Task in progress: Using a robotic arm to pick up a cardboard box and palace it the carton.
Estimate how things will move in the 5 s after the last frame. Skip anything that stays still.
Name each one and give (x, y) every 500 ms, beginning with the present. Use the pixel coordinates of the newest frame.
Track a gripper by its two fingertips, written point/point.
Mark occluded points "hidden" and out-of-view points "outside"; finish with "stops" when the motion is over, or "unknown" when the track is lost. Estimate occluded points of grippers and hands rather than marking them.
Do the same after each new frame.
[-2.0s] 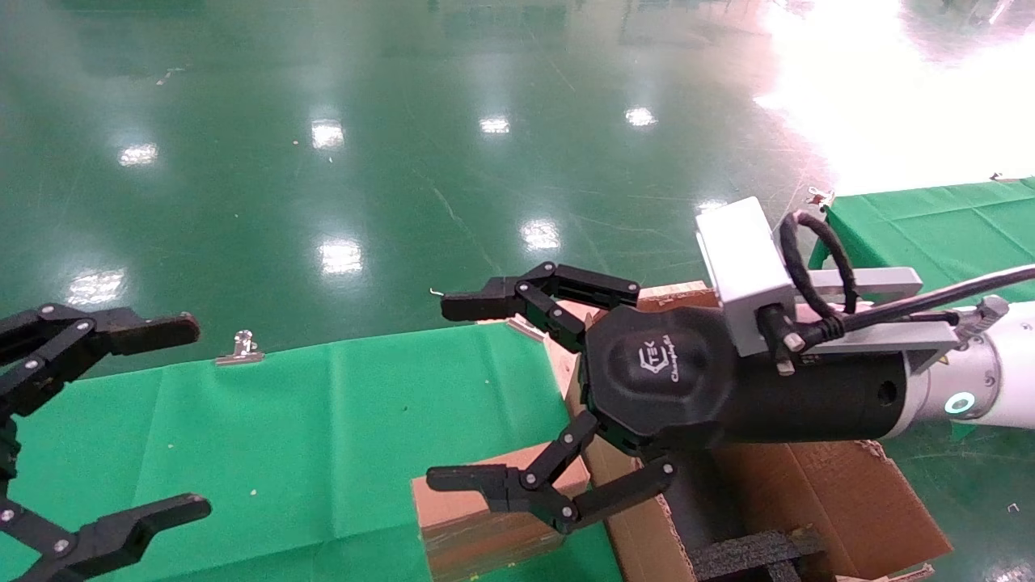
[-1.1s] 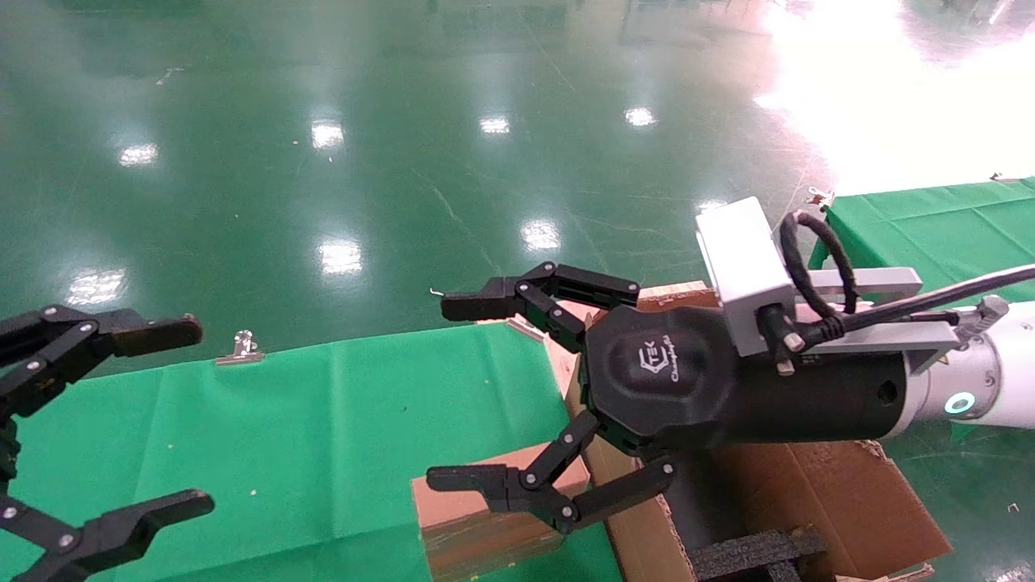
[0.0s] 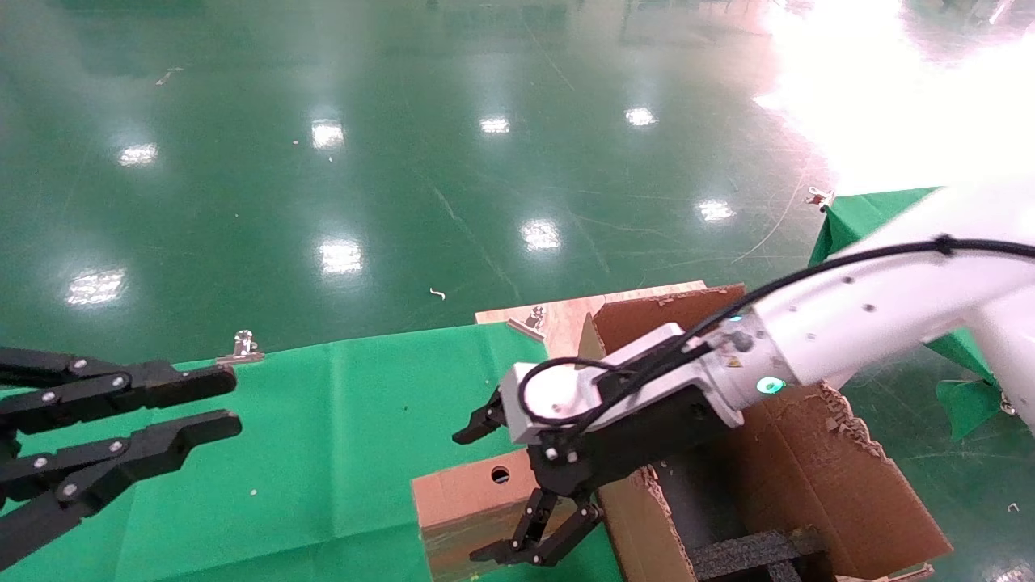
small brown cardboard box: (503, 514) (503, 514) (503, 514) (503, 514) (506, 521) (500, 507) (499, 375) (566, 305) (706, 334) (777, 397) (786, 430)
robot's left gripper: (114, 456)/(109, 397) (117, 431)/(116, 417) (117, 429)/(116, 419) (115, 448)/(112, 403) (100, 489)/(93, 375) (81, 519)/(74, 360) (76, 525)/(69, 357) stops
robot's right gripper: (471, 546)/(456, 450) (514, 536)/(489, 457) (533, 529)/(501, 458) (529, 526)/(499, 460) (522, 521)/(501, 474) (513, 498)/(502, 474) (511, 381)/(502, 358) (562, 303)/(554, 279) (730, 285)/(726, 262) (780, 361)/(783, 344) (796, 392)/(805, 381)

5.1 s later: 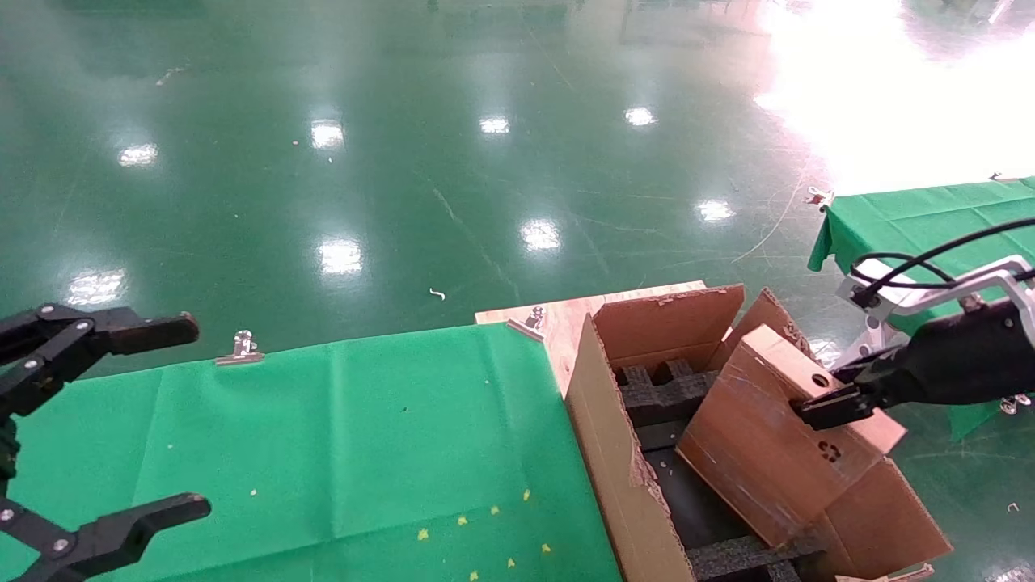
small brown cardboard box: (788, 435) (807, 414) (810, 412) (814, 410) (813, 415) (807, 425) (791, 441) (780, 455) (772, 464) stops
robot's right gripper: (799, 397)/(809, 386) (810, 391)/(822, 381) (809, 387)/(821, 379) (819, 383)/(832, 378) (822, 391)/(836, 386) (816, 402)/(830, 398) (798, 420)/(812, 416) (785, 441)/(798, 436) (773, 458)/(785, 454) (765, 462)/(777, 457) (763, 464)/(783, 456)

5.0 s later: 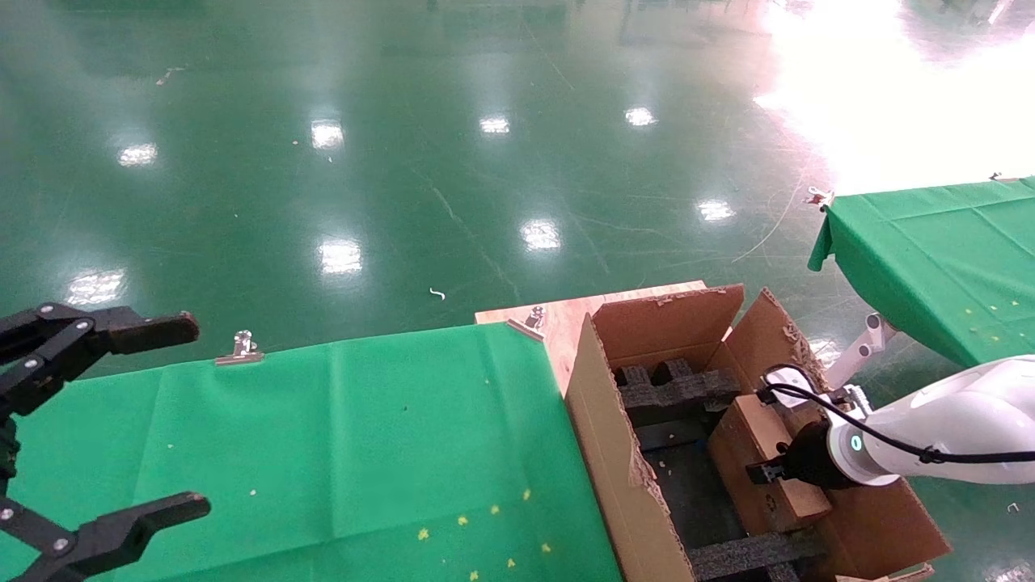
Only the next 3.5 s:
small brown cardboard box: (768, 467) (744, 467) stops
robot's right gripper: (763, 464)/(783, 456) (760, 464)/(798, 448) (721, 411)/(769, 389) (639, 339)/(687, 315) (601, 333)/(647, 307) (541, 363)/(583, 326) (472, 398)/(506, 344) (423, 430)/(447, 347)

